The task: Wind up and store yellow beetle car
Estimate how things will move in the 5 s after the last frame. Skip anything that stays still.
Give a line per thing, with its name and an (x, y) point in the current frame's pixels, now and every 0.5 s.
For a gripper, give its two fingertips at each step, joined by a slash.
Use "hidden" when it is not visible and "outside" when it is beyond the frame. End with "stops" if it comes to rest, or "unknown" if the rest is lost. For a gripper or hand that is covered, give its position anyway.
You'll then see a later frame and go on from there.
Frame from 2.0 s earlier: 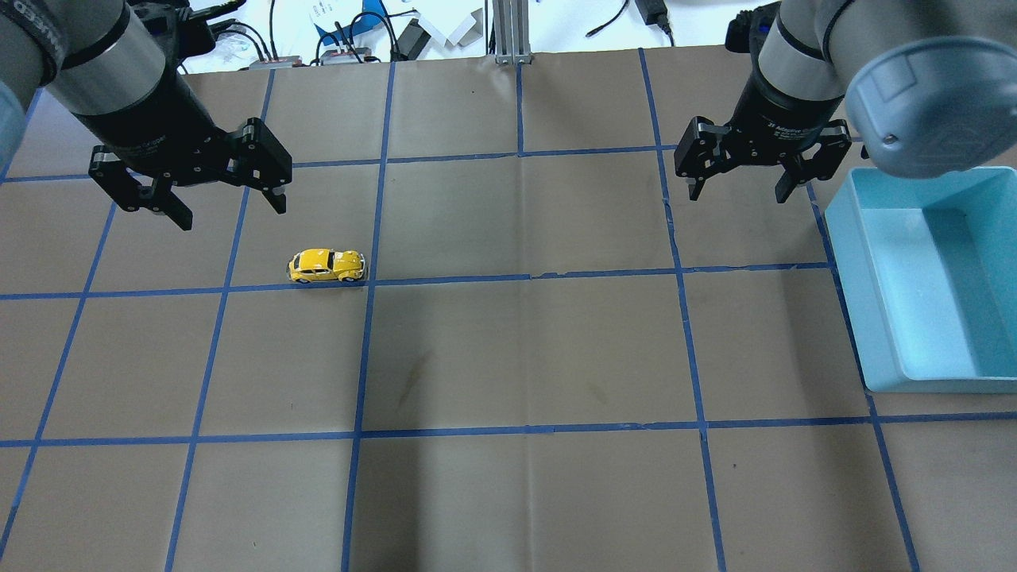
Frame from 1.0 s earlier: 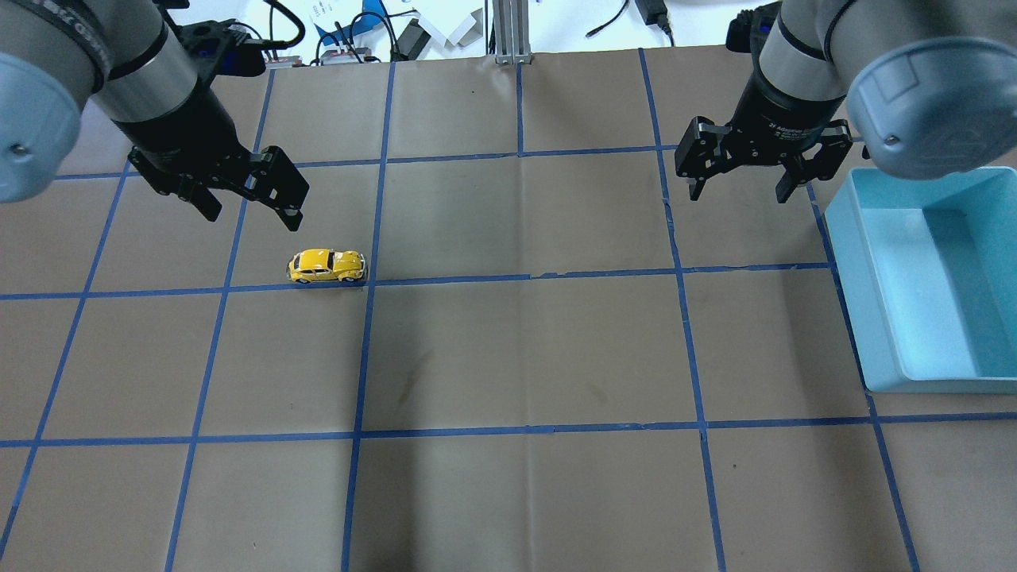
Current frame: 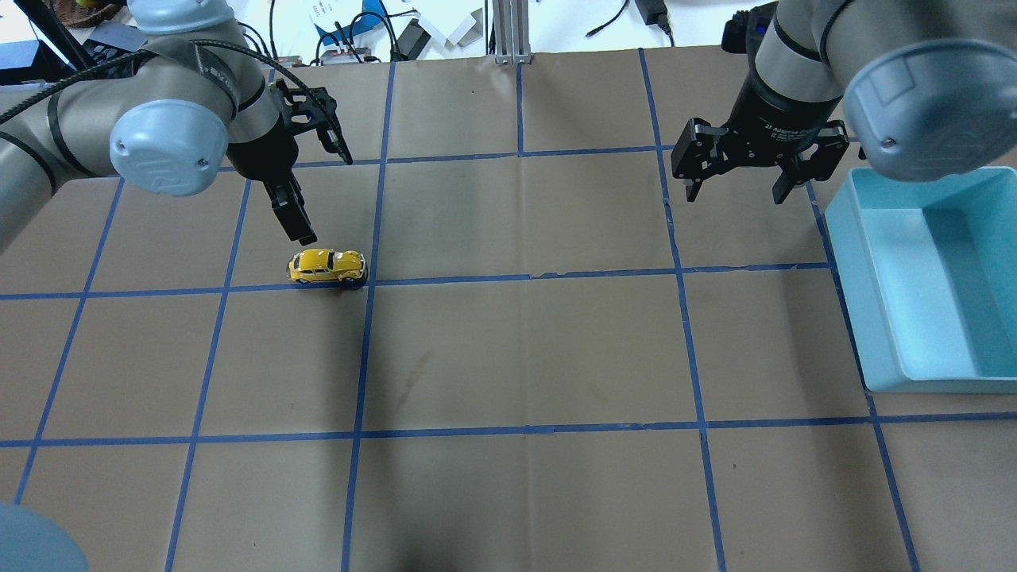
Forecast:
yellow beetle toy car: (327, 267) (327, 267) (327, 267) (327, 267) (326, 265) (324, 261) (335, 257) (361, 257) (368, 264) stops
robot's left gripper: (297, 204)/(305, 251) (316, 225)/(310, 273) (323, 229)/(311, 277) (330, 234)/(325, 279) (331, 240)/(327, 285) (329, 250)/(327, 282) (333, 243)/(332, 266) (370, 242)/(369, 266) (372, 253)/(369, 276) stops
robot's right gripper: (693, 194)/(773, 197) (694, 195)/(774, 197) (697, 193)/(777, 196) (698, 192)/(779, 195) (698, 192)/(779, 195) (699, 193)/(780, 195) (701, 188)/(783, 190) stops

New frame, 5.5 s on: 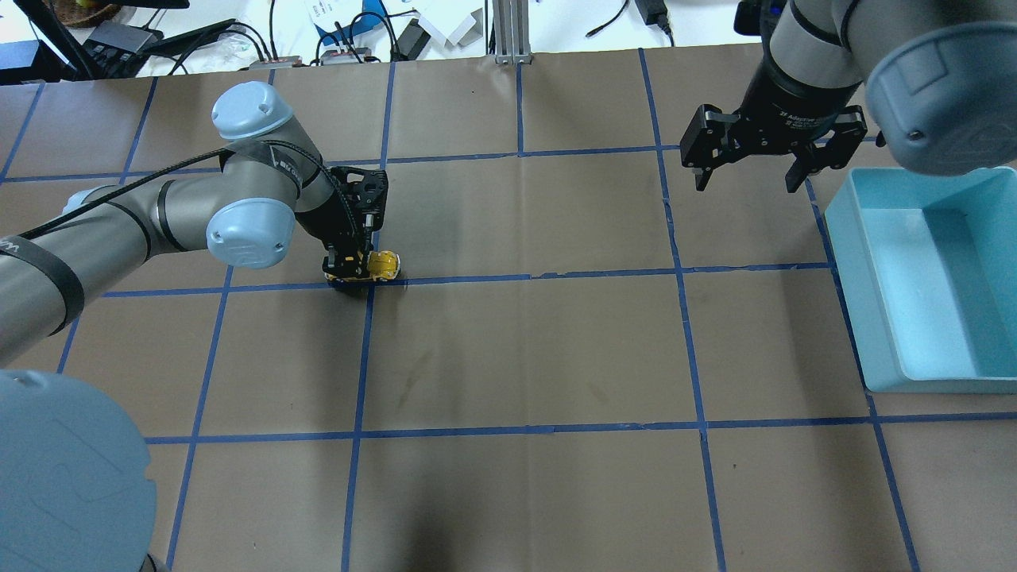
yellow beetle toy car: (362, 267) (347, 267) (332, 267) (318, 267) (305, 267) (292, 267) (276, 268) (268, 270) (258, 271) (248, 274) (247, 275)
robot's left gripper: (364, 253)/(361, 276) (350, 255)/(347, 278) (329, 253)/(327, 276) (315, 252)/(313, 275) (306, 253)/(303, 276) (298, 253)/(294, 276) (279, 256)/(275, 279) (268, 257)/(264, 280) (261, 257)/(257, 281) (251, 259)/(247, 282) (249, 261)/(244, 285)

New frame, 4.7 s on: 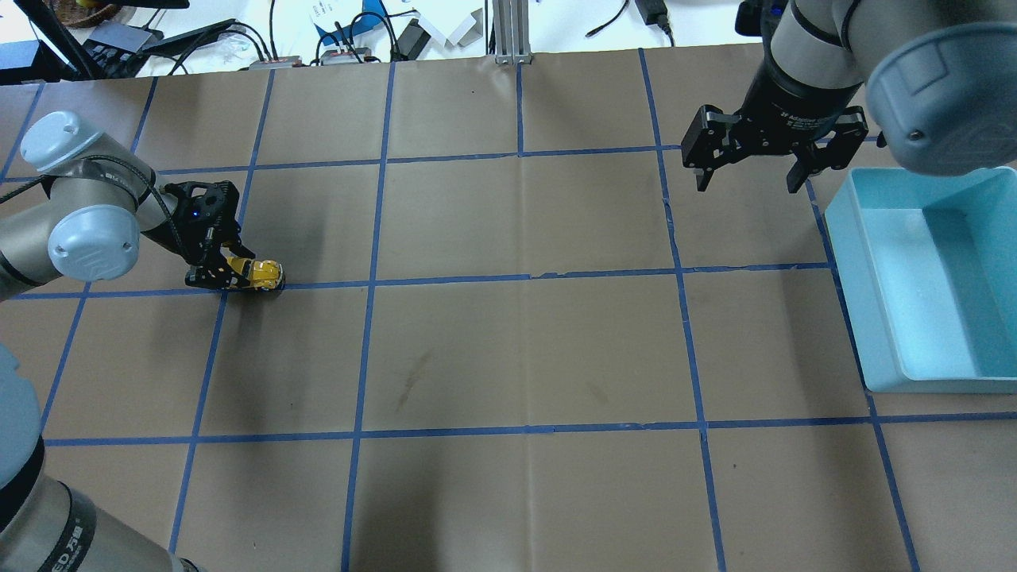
yellow beetle toy car: (245, 275) (263, 275) (306, 275) (481, 278) (685, 279) (796, 280) stops
robot's left gripper: (249, 261)/(245, 284) (247, 257)/(242, 287) (232, 230)/(225, 279) (231, 181)/(242, 231) (245, 160)/(285, 208) (209, 177)/(284, 198) (197, 184)/(279, 188) (187, 192)/(271, 191) (176, 208)/(263, 206) stops
robot's right gripper: (704, 184)/(787, 185) (704, 184)/(787, 185) (704, 184)/(787, 186) (704, 185)/(787, 187) (705, 187)/(788, 189) (705, 188)/(787, 190) (700, 189)/(782, 187) (723, 220)/(790, 193) (804, 258)/(838, 217) (826, 277)/(828, 225) (811, 285)/(801, 234)

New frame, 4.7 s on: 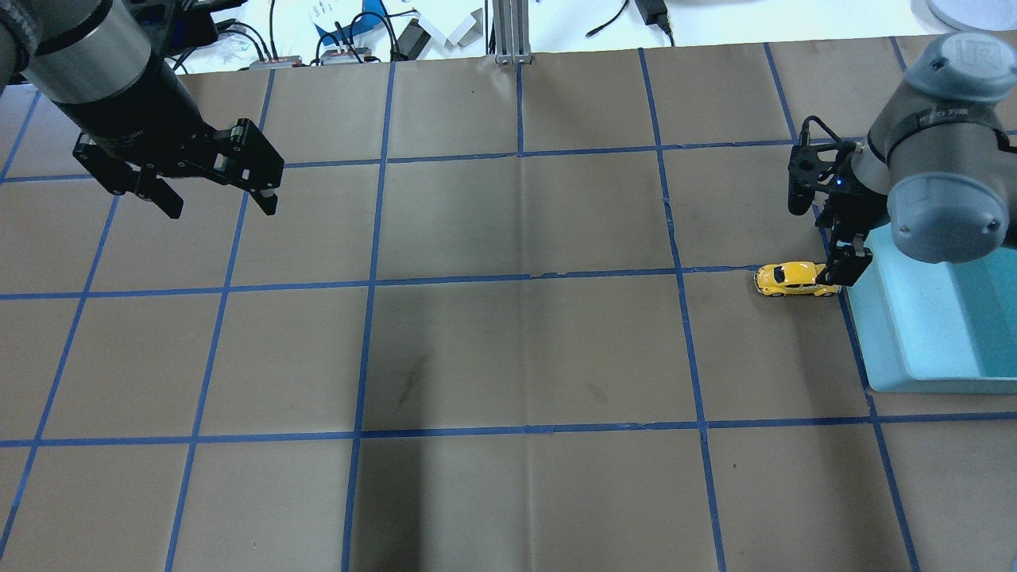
yellow beetle toy car: (798, 280) (798, 280) (798, 280) (799, 282) (777, 245) (838, 193) (930, 204) (972, 275) (969, 297) (953, 304) (942, 305)
robot's right gripper: (822, 280)/(819, 227) (805, 291)/(793, 241) (802, 299)/(790, 250) (800, 297)/(794, 269) (772, 257)/(770, 229) (806, 190)/(811, 159) (927, 201)/(948, 178) (958, 264)/(990, 261) (950, 285)/(982, 287) (934, 292)/(965, 294) (941, 273)/(1000, 276)

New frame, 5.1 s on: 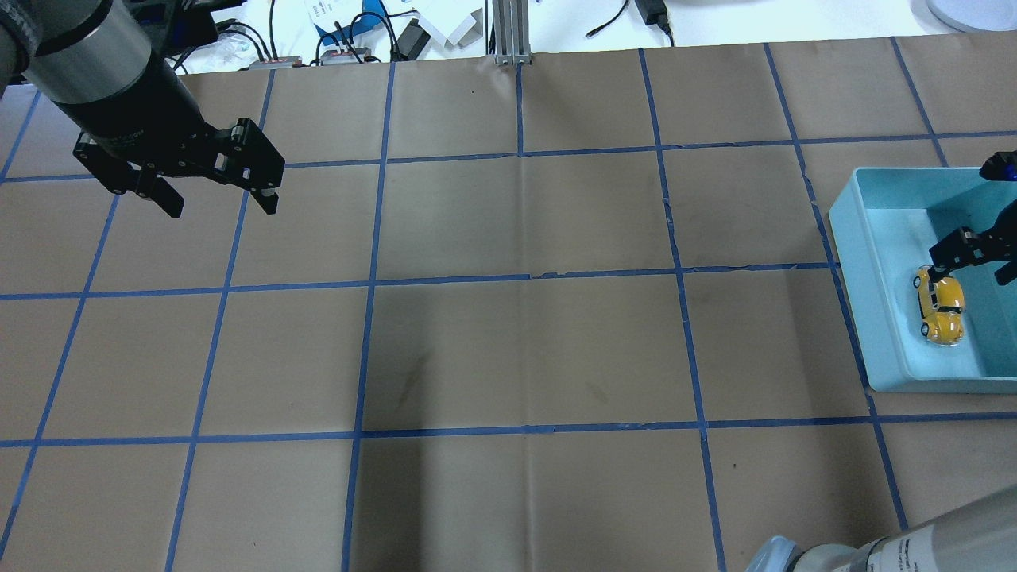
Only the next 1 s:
robot's right gripper: (945, 263)/(1011, 265) (917, 183)/(989, 176) (770, 124)/(850, 130)

